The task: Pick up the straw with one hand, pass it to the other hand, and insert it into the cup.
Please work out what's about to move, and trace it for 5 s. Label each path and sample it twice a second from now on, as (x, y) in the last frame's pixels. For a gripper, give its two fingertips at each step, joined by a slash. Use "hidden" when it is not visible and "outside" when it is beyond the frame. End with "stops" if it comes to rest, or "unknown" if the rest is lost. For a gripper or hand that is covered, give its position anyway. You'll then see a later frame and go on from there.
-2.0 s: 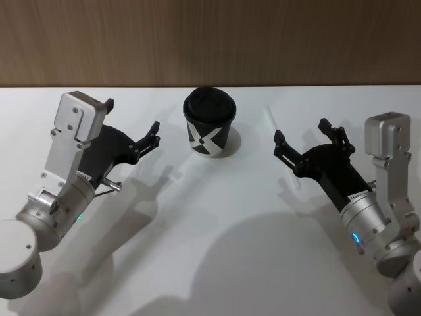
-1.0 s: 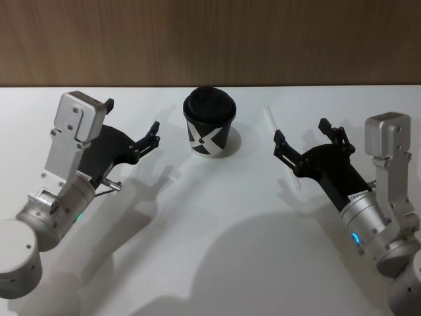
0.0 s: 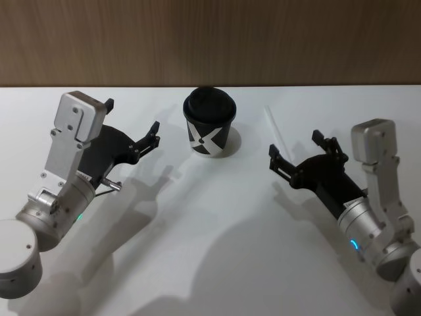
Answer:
white straw: (282, 147) (282, 147) (282, 147) (282, 147) (282, 147) (282, 147) (281, 148) (275, 149) (272, 135) (272, 98) (272, 61)
robot's right gripper: (273, 148)/(315, 133) (266, 164)/(306, 149) (265, 167)/(304, 153) (267, 170)/(306, 157) (269, 174)/(306, 161) (270, 175)/(305, 163) (278, 173)/(297, 166) (287, 171)/(290, 170) (294, 159)/(295, 159) (302, 130)/(303, 130) (304, 96)/(305, 96)

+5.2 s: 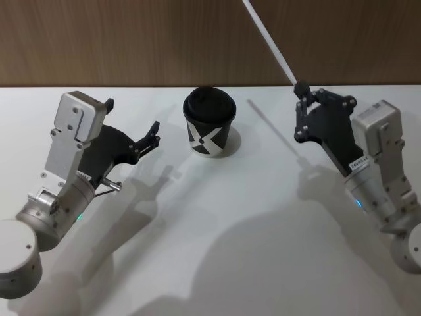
white straw: (272, 46) (265, 42) (260, 39) (258, 39) (256, 39) stops
robot's left gripper: (112, 101)/(155, 124) (112, 101)/(155, 124) (112, 101)/(155, 124) (123, 90)/(166, 114) (149, 74)/(191, 95) (185, 61)/(222, 75) (215, 40)/(246, 40) (229, 24)/(254, 14) (234, 23)/(256, 10) (240, 19)/(255, 9) (244, 17)/(249, 14)
robot's right gripper: (299, 84)/(300, 83) (288, 69)/(290, 68) (283, 69)/(284, 68) stops

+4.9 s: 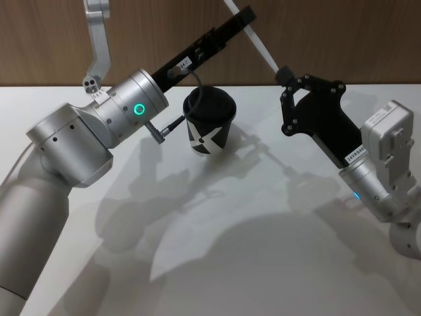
white straw: (255, 39) (253, 39) (252, 39) (251, 40) (247, 41) (243, 43) (238, 45) (235, 45) (232, 45) (228, 47) (225, 50)
robot's left gripper: (243, 18)/(250, 13) (244, 17)/(245, 17) (243, 17)/(244, 17) (243, 19)/(244, 18) (239, 16)/(240, 16) (237, 14)/(239, 14) (237, 22)/(239, 22) (235, 23)/(237, 23) (234, 25)/(236, 26) (232, 31)/(233, 33) (228, 34)/(230, 36)
robot's right gripper: (281, 70)/(282, 69) (280, 70)/(282, 69) (269, 74)/(289, 59) (259, 82)/(299, 50) (256, 85)/(303, 49) stops

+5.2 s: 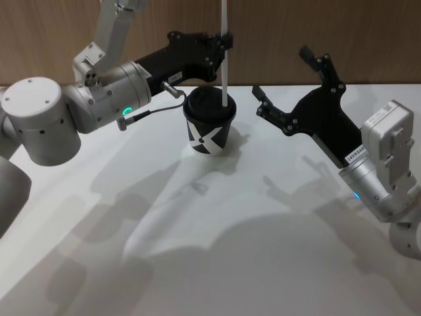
white straw: (224, 51) (224, 51) (223, 53) (222, 60) (219, 81) (220, 101) stops
robot's left gripper: (228, 36)/(230, 37) (228, 37)/(229, 38) (227, 41)/(228, 42) (225, 46)/(227, 48) (221, 43)/(233, 52) (213, 38)/(241, 58) (210, 39)/(243, 66) (206, 47)/(238, 77) (199, 51)/(231, 82) (198, 48)/(231, 79) (198, 47)/(230, 77)
robot's right gripper: (256, 85)/(303, 49) (256, 85)/(303, 49) (256, 85)/(303, 49) (256, 85)/(303, 49) (256, 85)/(303, 49) (256, 85)/(303, 49) (259, 77)/(307, 43) (268, 57)/(317, 35) (261, 66)/(307, 48) (249, 88)/(290, 69) (245, 95)/(285, 76)

